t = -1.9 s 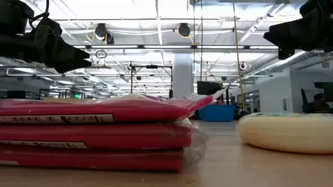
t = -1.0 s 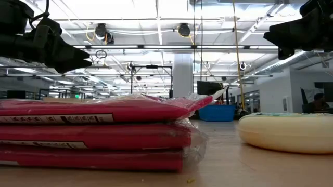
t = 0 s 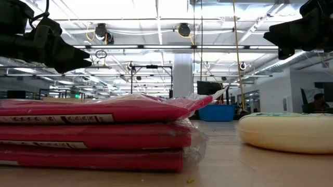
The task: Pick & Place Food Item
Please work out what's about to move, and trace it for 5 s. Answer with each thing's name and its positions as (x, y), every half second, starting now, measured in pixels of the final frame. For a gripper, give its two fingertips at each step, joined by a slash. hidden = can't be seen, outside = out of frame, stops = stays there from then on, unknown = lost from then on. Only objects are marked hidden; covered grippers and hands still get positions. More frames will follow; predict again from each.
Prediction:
blue-frosted toy pastry: hidden hidden hidden hidden hidden hidden hidden hidden hidden (267, 119) (240, 107)
robot's right gripper: (267, 49)/(262, 52) (267, 49)/(262, 52) (271, 41)/(265, 48) (272, 34)/(266, 43) (262, 42)/(252, 55) (244, 91)/(240, 93) (263, 116)/(257, 113) (275, 129)/(270, 126) (275, 139)/(271, 136) (278, 131)/(274, 131) (228, 110)/(228, 111)

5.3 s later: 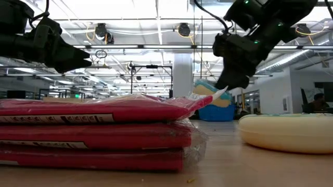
blue-frosted toy pastry: (212, 94) (204, 77) (213, 98) (214, 103) hidden hidden hidden hidden hidden hidden hidden
cream-colored toy donut: (292, 133) (292, 133) (292, 133) (292, 133) (292, 133) (292, 133) (292, 133) (292, 133) (282, 124) (272, 115) (264, 111)
robot's right gripper: (211, 98)/(212, 99) (208, 79)/(209, 80) (216, 103)/(217, 103) (216, 105)/(218, 105) (216, 105)/(221, 105) (211, 97)/(217, 97) (197, 37)/(197, 44) (250, 87)/(233, 92) (289, 123)/(260, 132) (277, 137)/(251, 143) (248, 136)/(239, 131)

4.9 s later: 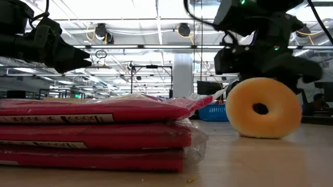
cream-colored toy donut: (263, 108) (265, 124) (265, 124) (247, 122) (239, 122) (234, 121) (229, 121) (226, 114) (224, 107) (212, 69) (211, 76)
robot's right gripper: (254, 142)/(242, 137) (232, 96)/(228, 96) (276, 121)/(251, 117) (252, 121)/(237, 111) (250, 115)/(237, 109) (247, 135)/(235, 124) (240, 128)/(232, 118) (236, 133)/(231, 127) (228, 117)/(227, 116) (214, 71)/(214, 71) (210, 77)/(210, 77)

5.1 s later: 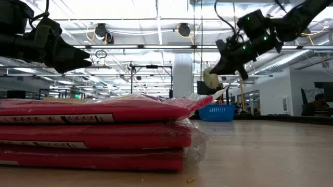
cream-colored toy donut: (211, 78) (210, 86) (209, 94) (209, 98) (209, 100) (210, 101) (211, 101) (212, 101) (213, 101) (213, 100) (214, 98)
robot's right gripper: (212, 81)/(212, 81) (208, 93)/(209, 93) (207, 101)/(208, 101) (205, 108)/(206, 108) (205, 103)/(207, 105) (206, 102)/(211, 105) (207, 102)/(211, 104) (215, 97)/(220, 98) (216, 102)/(221, 102) (216, 100)/(218, 100) (215, 97)/(215, 97)

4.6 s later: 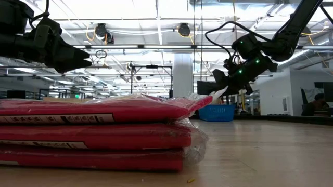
robot's right gripper: (216, 100)/(217, 100) (213, 95)/(213, 95) (213, 93)/(213, 93) (212, 101)/(212, 101) (213, 102)/(213, 102) (214, 100)/(219, 101) (211, 94)/(219, 96) (203, 67)/(209, 71) (200, 34)/(197, 44) outside/(217, 4) (256, 11)/(243, 23)

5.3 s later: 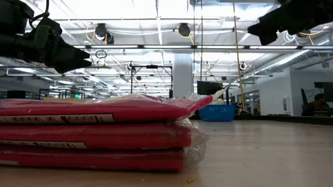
robot's left gripper: (92, 63)/(90, 56) (93, 58)/(91, 42) (93, 55)/(92, 39) (92, 65)/(90, 45) (86, 101)/(79, 96) (80, 129)/(76, 132) (52, 124)/(58, 121) (35, 111)/(40, 115) (31, 107)/(42, 112) (23, 110)/(36, 113) (42, 85)/(44, 86)
robot's right gripper: (258, 31)/(248, 38) (264, 43)/(256, 47) (263, 56)/(258, 60) stops

